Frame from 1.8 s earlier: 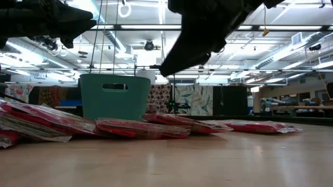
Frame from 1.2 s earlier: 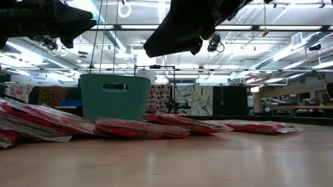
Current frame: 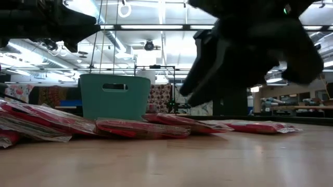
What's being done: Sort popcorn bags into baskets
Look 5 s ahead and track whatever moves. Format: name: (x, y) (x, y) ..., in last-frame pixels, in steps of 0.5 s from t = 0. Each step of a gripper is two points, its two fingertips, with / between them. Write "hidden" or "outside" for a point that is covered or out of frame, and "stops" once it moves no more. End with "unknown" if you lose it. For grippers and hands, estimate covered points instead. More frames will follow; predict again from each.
red popcorn bag: (186, 124) (186, 124) (183, 117) (173, 94) (158, 83) (143, 71) (130, 65) (124, 77) (122, 82) hidden hidden
robot's left gripper: (100, 27)/(97, 20) (100, 27)/(97, 20) (100, 27)/(97, 20) (100, 27)/(97, 20) (100, 27)/(97, 20) (100, 24)/(97, 17) (99, 18)/(97, 13) stops
robot's right gripper: (191, 105)/(182, 94) (194, 133)/(185, 115) (194, 133)/(194, 132) (182, 74)/(182, 74) (184, 45)/(184, 45) (167, 40)/(167, 40) (142, 49)/(142, 49) (134, 62)/(134, 62) (127, 62)/(129, 62) (130, 40)/(131, 42) (161, 75)/(163, 75)

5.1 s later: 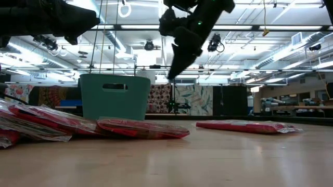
red popcorn bag: (248, 126) (248, 126) (248, 126) (249, 126) (251, 125) (252, 119) (219, 92) (182, 82) (141, 63) (125, 55) (118, 61)
robot's right gripper: (168, 79)/(170, 79) (200, 89)/(203, 88) (220, 119)/(222, 110) (222, 126)/(225, 115) (235, 134)/(235, 127) (234, 115)/(234, 115) (204, 77)/(204, 77) (171, 67)/(171, 67) (138, 47)/(138, 47) (126, 39)/(127, 39) (128, 42)/(128, 42)

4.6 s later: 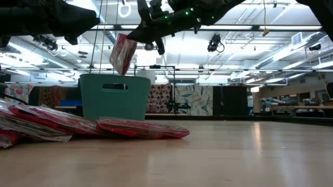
red popcorn bag: (123, 54) (117, 62) (111, 71) (113, 98) hidden hidden hidden hidden hidden hidden hidden
red popcorn bag: (143, 129) (143, 129) (143, 129) (143, 129) (143, 129) (143, 129) (143, 129) (144, 129) (148, 130) (161, 101) (157, 90)
red popcorn bag: (57, 121) (57, 121) (57, 121) (57, 121) (57, 121) (57, 121) (57, 121) (57, 121) (57, 121) (81, 124) (82, 124)
robot's left gripper: (99, 20)/(97, 14) (97, 11)/(94, 4) (97, 11)/(94, 5) (97, 11)/(94, 5) (98, 17)/(95, 11) (100, 24)/(98, 19) stops
robot's right gripper: (126, 37)/(126, 38) (125, 40)/(126, 41) (113, 51)/(113, 51) (114, 53)/(114, 53) (120, 56)/(121, 59) (119, 34)/(120, 35) (121, 73)/(121, 74) (105, 130)/(110, 112) (126, 143)/(127, 137) (147, 87)/(147, 86) (167, 59)/(167, 59)

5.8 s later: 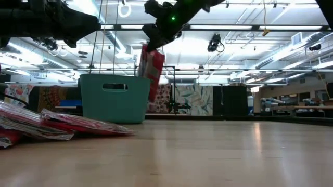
red popcorn bag: (150, 73) (133, 65) (126, 82) (120, 88) (119, 93) (118, 97) (118, 100) stops
red popcorn bag: (85, 124) (85, 124) (85, 124) (85, 124) (86, 124) (86, 124) (92, 124) (107, 125) (153, 126) (172, 124) (170, 124)
red popcorn bag: (23, 123) (23, 123) (23, 123) (23, 123) (23, 123) (23, 123) (24, 122) (25, 121) (23, 120) (62, 127) (72, 129)
robot's right gripper: (147, 51)/(148, 51) (134, 49)/(134, 49) (119, 61)/(120, 61) (113, 56)/(117, 57) (105, 47)/(109, 48) (90, 62)/(96, 63) (57, 90)/(69, 87) (74, 123)/(82, 107) (181, 139)/(173, 130) (186, 110)/(176, 98) (158, 125)/(157, 110)

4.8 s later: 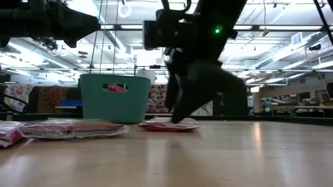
red popcorn bag: (170, 124) (170, 124) (171, 125) (174, 117) (175, 114) (173, 111) (171, 107) (169, 103) (167, 104) (166, 103) (167, 98)
robot's left gripper: (100, 25)/(98, 20) (100, 25)/(98, 20) (100, 25)/(98, 20) (100, 25)/(98, 20) (100, 42)/(97, 38) (101, 54)/(93, 56) (114, 79)/(104, 90) (142, 91)/(137, 106) (150, 95)/(149, 101) (149, 96)/(149, 98) (149, 86)/(149, 88)
robot's right gripper: (174, 122)/(168, 107) (163, 134)/(162, 117) (167, 137)/(166, 136) (167, 112)/(167, 111) (168, 108)/(168, 108) (168, 109)/(168, 109) (168, 110)/(168, 110) (156, 81)/(156, 81) (152, 78)/(152, 77) (178, 77)/(177, 73) (178, 98)/(176, 87)

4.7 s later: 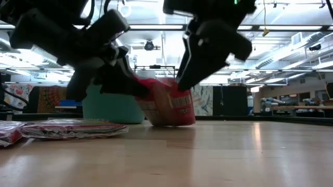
red popcorn bag: (165, 102) (168, 96) (172, 95) (175, 64) (150, 64) (132, 63) (124, 73) (117, 88) (116, 94) stops
robot's left gripper: (148, 90)/(148, 91) (150, 85)/(150, 86) (146, 71)/(143, 76) (121, 31)/(117, 30) (104, 17)/(99, 13) (89, 15)/(84, 9) (84, 12)/(78, 4) (83, 20)/(75, 12) (84, 24)/(77, 18) stops
robot's right gripper: (179, 91)/(178, 82) (173, 94)/(173, 85) (179, 90)/(179, 88) (181, 61)/(181, 59) (156, 62)/(156, 61) (136, 55)/(137, 54) (125, 66)/(125, 64) (120, 52)/(121, 49) (101, 33)/(102, 35) (86, 59)/(90, 61) (47, 78)/(55, 79)

